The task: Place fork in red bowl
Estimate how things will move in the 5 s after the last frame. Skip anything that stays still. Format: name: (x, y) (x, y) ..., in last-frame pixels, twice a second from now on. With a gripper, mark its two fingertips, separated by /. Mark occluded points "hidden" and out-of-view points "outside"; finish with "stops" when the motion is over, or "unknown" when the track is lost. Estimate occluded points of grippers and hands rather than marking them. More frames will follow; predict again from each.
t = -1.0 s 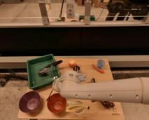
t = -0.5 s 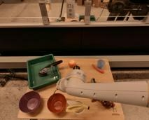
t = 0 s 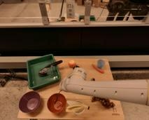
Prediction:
metal fork: (58, 95) (61, 99) (59, 102) stops
robot's right gripper: (65, 88)/(59, 87) (71, 90)/(56, 89) (71, 90)/(54, 88) (70, 90)/(53, 86) stops

